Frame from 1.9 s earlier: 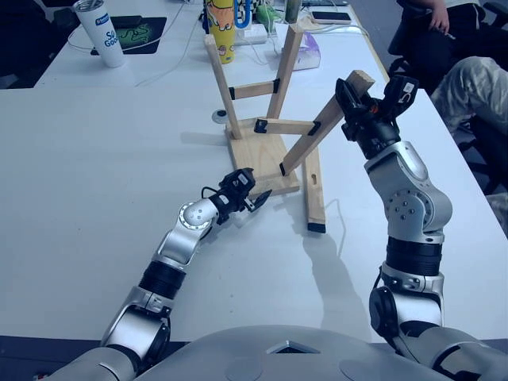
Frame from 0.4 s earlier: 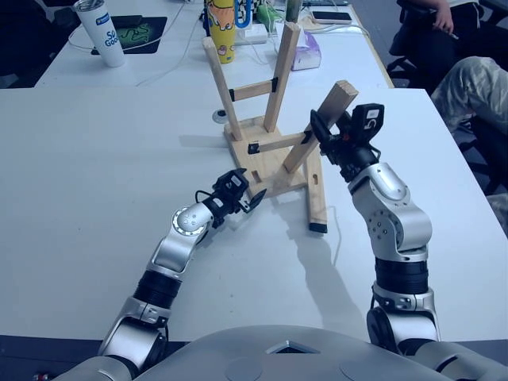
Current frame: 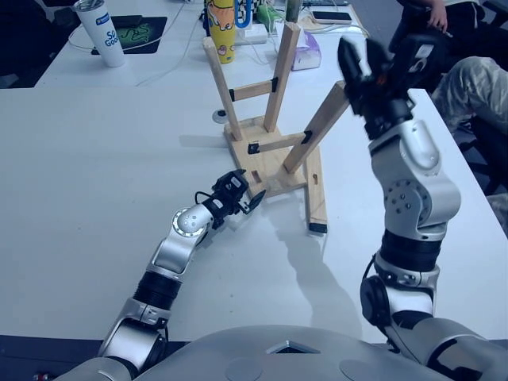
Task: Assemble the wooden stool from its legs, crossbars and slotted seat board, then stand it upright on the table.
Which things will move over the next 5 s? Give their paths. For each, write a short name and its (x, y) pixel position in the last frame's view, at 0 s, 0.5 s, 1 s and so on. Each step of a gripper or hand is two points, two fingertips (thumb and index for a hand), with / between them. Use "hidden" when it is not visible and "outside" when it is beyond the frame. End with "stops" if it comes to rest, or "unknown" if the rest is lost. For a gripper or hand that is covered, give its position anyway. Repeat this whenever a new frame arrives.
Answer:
slotted wooden stool leg: (314, 181) (314, 181) (314, 181) (317, 181) (333, 164) (405, 72) (344, 56) (262, 64) (237, 91) (233, 96) (213, 91)
left gripper: (245, 170)/(266, 190) (242, 172)/(264, 191) (242, 173)/(264, 191) (243, 173)/(265, 192) (243, 173)/(265, 192) (236, 168)/(259, 185) (234, 117)/(248, 123) (230, 60)/(236, 55) (218, 39)/(223, 29) (200, 39)/(204, 30) (171, 43)/(173, 34)
right gripper: (342, 37)/(370, 38) (347, 163)/(356, 164) (318, 184)/(326, 183) (315, 191)/(328, 187) (325, 181)/(341, 175) (383, 105)/(405, 100) (330, 89)/(354, 77) (261, 96)/(287, 77) (250, 130)/(271, 105) (256, 128)/(276, 105) (281, 107)/(304, 91)
person's hand: (429, 25)/(442, 32) (423, 22)/(435, 29) (429, 25)/(441, 30) (421, 24)/(432, 30) (412, 21)/(422, 28) (399, 15)/(408, 23) (404, 17)/(414, 25) (414, 23)/(425, 29) (423, 28)/(436, 35) (421, 32)/(434, 38) outside

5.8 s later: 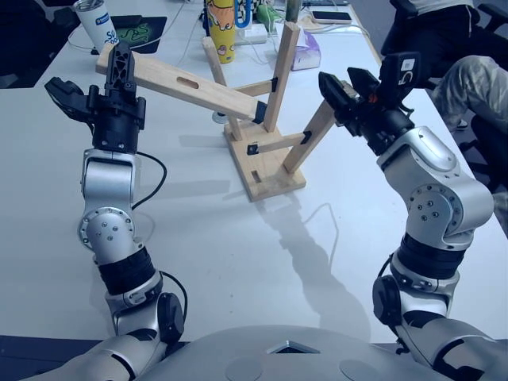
wooden stool frame with seat board: (277, 125) (278, 124) (283, 121) (295, 114) (297, 111) (291, 112) (286, 112) (285, 111) (285, 110) (280, 110) (274, 110)
slotted wooden stool leg: (181, 84) (180, 87) (190, 97) (213, 118) (226, 122) (234, 117) (241, 115) (244, 113) (244, 110) (239, 112) (231, 117)
left gripper: (125, 50)/(123, 41) (126, 53)/(125, 45) (141, 64)/(141, 56) (176, 86)/(180, 79) (196, 88)/(205, 81) (209, 79)/(219, 73) (222, 78)/(234, 73) (228, 76)/(243, 72) (231, 73)/(247, 71) (230, 87)/(249, 88) (227, 109)/(249, 111)
right gripper: (320, 72)/(348, 68) (323, 84)/(346, 81) (330, 89)/(350, 88) (345, 86)/(362, 89) (345, 85)/(363, 89) (336, 85)/(354, 89) (328, 84)/(347, 88) (327, 83)/(345, 87) (327, 83)/(346, 87) (322, 84)/(341, 87) (313, 83)/(333, 86)

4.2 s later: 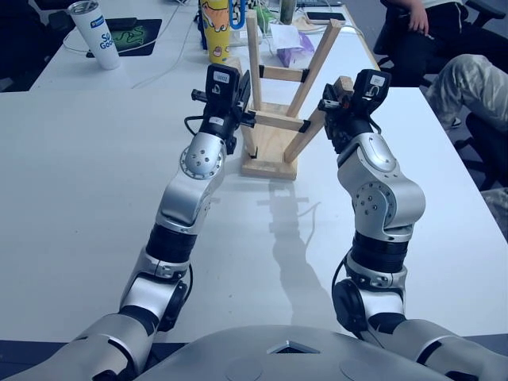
wooden stool frame with seat board: (285, 110) (277, 110) (273, 110) (268, 110) (266, 110) (267, 110) (268, 110) (269, 110) (270, 110) (274, 110) (277, 110)
slotted wooden stool leg: (244, 108) (235, 115) (231, 117) (225, 119) (223, 120) (224, 120) (225, 119) (225, 119) (225, 119) (230, 119) (236, 120)
left gripper: (233, 71)/(248, 70) (229, 98)/(249, 99) (227, 108)/(248, 111) (220, 107)/(241, 108) (198, 99)/(221, 99) (170, 88)/(198, 87) (142, 77)/(174, 74) (138, 88)/(166, 86) (140, 98)/(164, 96) outside (211, 12)/(231, 8)
right gripper: (328, 84)/(347, 87) (318, 84)/(337, 87) (312, 83)/(332, 86) (306, 82)/(327, 85) (303, 78)/(325, 80) (305, 71)/(327, 72) (306, 64)/(328, 64) (351, 73)/(368, 73) (376, 75)/(389, 74) (362, 65)/(375, 64) (368, 50)/(382, 49)
person's hand: (409, 29)/(423, 35) (409, 29)/(423, 35) (409, 29)/(423, 34) (409, 28)/(424, 34) (410, 28)/(425, 34) (412, 29)/(427, 34) (413, 29)/(428, 35) (414, 29)/(430, 35) stops

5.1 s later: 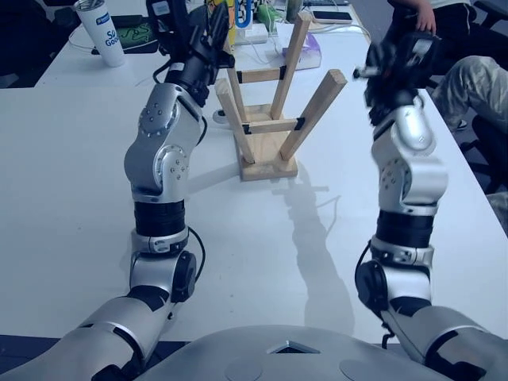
slotted wooden stool leg: (236, 121) (237, 121) (229, 118) (241, 120) (240, 122) (231, 124) (225, 124) (225, 125) (226, 126) stops
left gripper: (204, 6)/(224, 2) (164, 17)/(189, 12) outside (212, 31)/(229, 27) (186, 93)/(196, 90) (183, 118)/(189, 115) (165, 125)/(172, 123) outside outside outside outside
right gripper: (372, 44)/(387, 41) (340, 2)/(356, 0) (311, 26)/(325, 25) (343, 13)/(354, 13) (362, 79)/(370, 79) (331, 123)/(337, 121) (345, 131)/(351, 129) outside outside outside outside

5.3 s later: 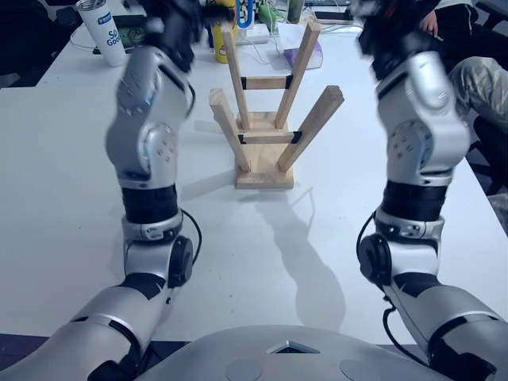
wooden stool frame with seat board: (274, 118) (275, 122) (274, 120) (273, 118) (273, 118) (273, 118) (273, 118) (273, 115) (274, 112) (278, 109) (288, 103)
slotted wooden stool leg: (229, 129) (231, 132) (230, 131) (229, 129) (229, 129) (229, 129) (228, 129) (230, 127) (234, 125) (246, 124) (277, 119)
left gripper: outside (221, 42)/(229, 38) (186, 67)/(193, 63) (155, 95)/(161, 92) (165, 120)/(171, 117) (169, 131)/(176, 128) (170, 131)/(176, 128) (170, 131)/(176, 128) (170, 131)/(177, 127) (171, 129)/(177, 126) (173, 125)/(178, 122)
right gripper: outside (316, 43)/(324, 40) (363, 58)/(370, 55) (390, 84)/(397, 81) (314, 145)/(319, 142) (283, 168)/(289, 165) (285, 160)/(290, 157) (300, 148)/(305, 145) (309, 146)/(314, 143) (307, 144)/(313, 140) (391, 88)/(397, 84)
person's hand: (418, 29)/(433, 35) (414, 40)/(429, 45) (415, 35)/(430, 41) (416, 29)/(431, 35) stops

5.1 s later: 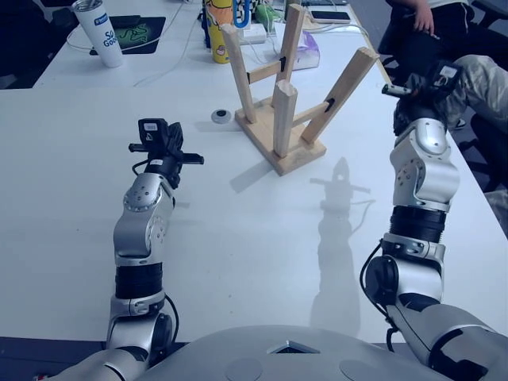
slotted wooden stool leg: (283, 118) (283, 118) (283, 118) (278, 115) (273, 113) (276, 120) (277, 121) (277, 121) (275, 118) stops
left gripper: (173, 125)/(179, 121) (173, 125)/(179, 121) (173, 124)/(179, 121) (177, 120)/(184, 117) (182, 117)/(188, 114) (183, 117)/(189, 115) (181, 117)/(187, 114) (181, 116)/(187, 114) (184, 113)/(190, 111) stops
right gripper: (408, 77)/(414, 73) (310, 87)/(318, 79) (311, 142)/(319, 122) (299, 134)/(305, 114) (286, 126)/(290, 105) (297, 146)/(303, 127) (313, 135)/(326, 120) (310, 127)/(309, 115) (302, 131)/(299, 117) (295, 131)/(293, 114) (291, 129)/(289, 111)

